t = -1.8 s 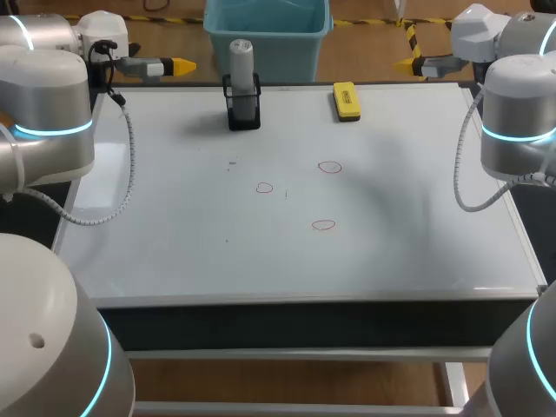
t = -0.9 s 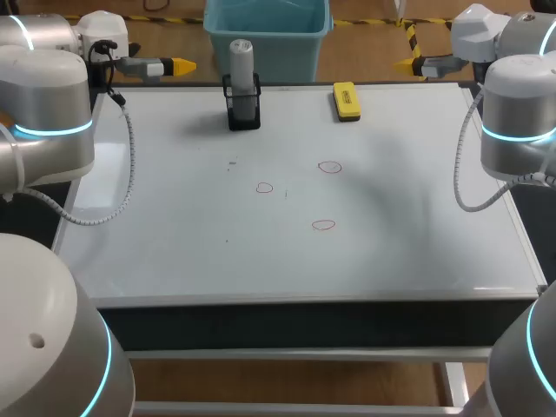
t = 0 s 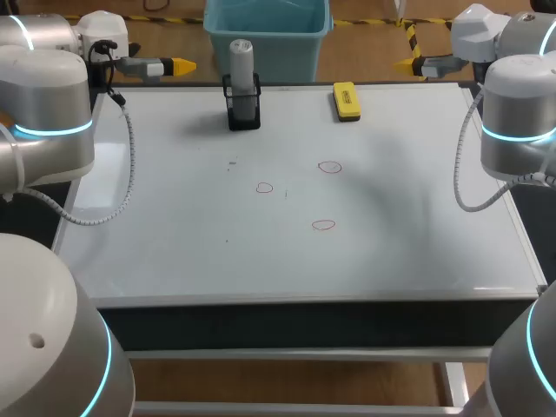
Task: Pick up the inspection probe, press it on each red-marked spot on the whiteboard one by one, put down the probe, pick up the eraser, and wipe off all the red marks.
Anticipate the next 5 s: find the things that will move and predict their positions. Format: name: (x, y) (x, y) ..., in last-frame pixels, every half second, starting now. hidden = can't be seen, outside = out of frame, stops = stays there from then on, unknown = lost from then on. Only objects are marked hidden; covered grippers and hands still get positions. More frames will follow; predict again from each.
robot's left gripper: (164, 55) (164, 55) (172, 57) (187, 48) (210, 50) (228, 57) (240, 60) (247, 60) stops

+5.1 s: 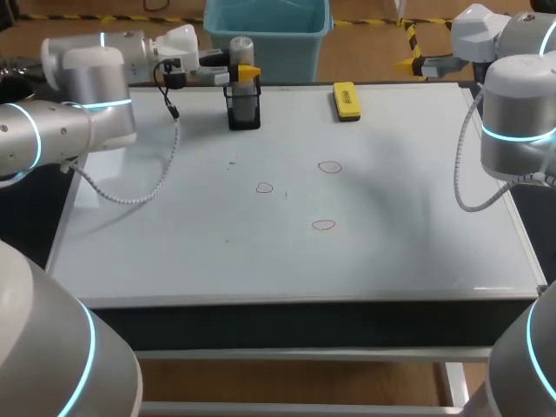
white cylindrical probe: (243, 79) (243, 57) (228, 47) (205, 45) (184, 46) (172, 63) (164, 73) stops
robot's left gripper: (250, 61) (251, 40) (242, 15) (213, 6) (186, 24) (170, 46) (170, 53) stops
robot's right gripper: (421, 46) (421, 46) (421, 46) (421, 46) (421, 46) (421, 46) (421, 46) (421, 47) (408, 41) (381, 44) (364, 48)

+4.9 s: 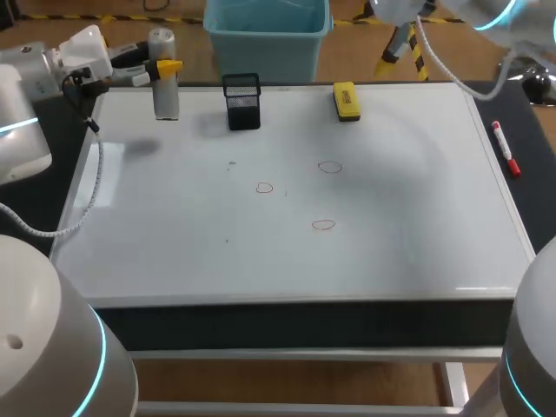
yellow whiteboard eraser: (347, 102) (347, 102) (347, 102) (347, 102) (347, 102) (347, 102) (347, 102) (347, 102) (351, 101) (367, 98) (398, 103)
robot's right gripper: (366, 48) (362, 46) (358, 48) (353, 62) (353, 78) (349, 92) (348, 98) (350, 101) (352, 102) (366, 98) (400, 103)

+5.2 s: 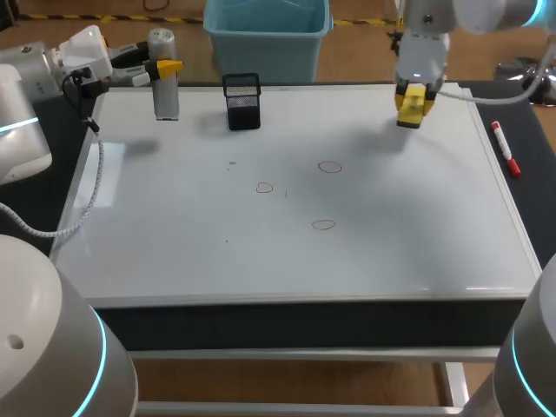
white cylindrical probe: (164, 74) (164, 74) (164, 74) (165, 75) (189, 93) (216, 112) (241, 131) (261, 148) (263, 151) stops
yellow whiteboard eraser: (413, 106) (437, 120) (444, 127) stops
robot's left gripper: (170, 53) (170, 52) (170, 52) (170, 53) (193, 69) (243, 92) (266, 114) (270, 126) (271, 130) (270, 133) (270, 134)
robot's right gripper: (415, 108) (439, 121) (446, 126) stops

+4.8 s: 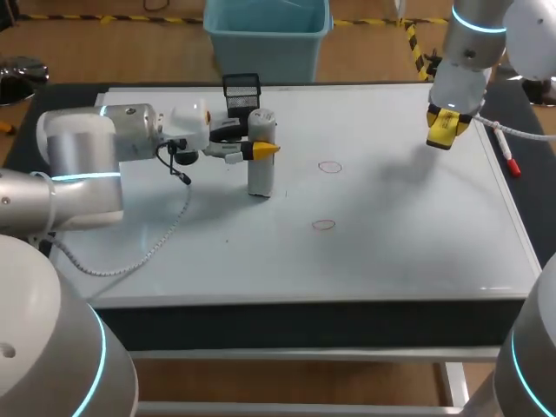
white cylindrical probe: (261, 153) (261, 153) (259, 146) (246, 136) (201, 121) (172, 114) (149, 108) (125, 102) (121, 101) stops
yellow whiteboard eraser: (445, 129) (445, 129) (445, 129) (445, 129) (445, 129) (438, 130) (430, 131) (421, 133) (376, 145) (323, 161) (285, 174)
robot's left gripper: (270, 134) (270, 135) (269, 128) (259, 118) (207, 98) (153, 86) (127, 80) stops
robot's right gripper: (446, 127) (446, 127) (446, 127) (446, 127) (446, 127) (446, 127) (446, 127) (429, 130) (376, 138) (322, 160) (284, 172)

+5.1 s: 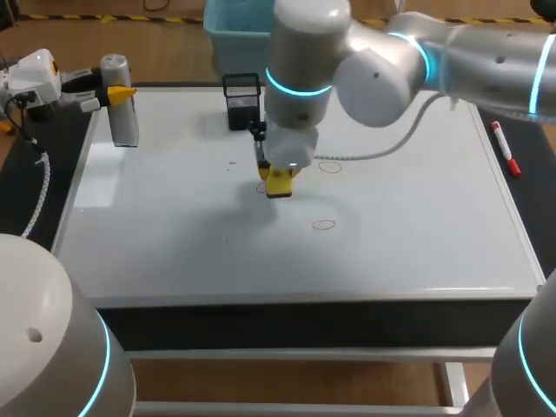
yellow whiteboard eraser: (279, 176) (256, 187) (259, 188) (266, 188) (288, 183) (303, 166) (354, 142) (419, 129) (463, 129) (472, 130) (473, 130)
robot's right gripper: (279, 174) (257, 185) (255, 188) (266, 187) (289, 183) (302, 167) (355, 141) (419, 128) (468, 131) stops

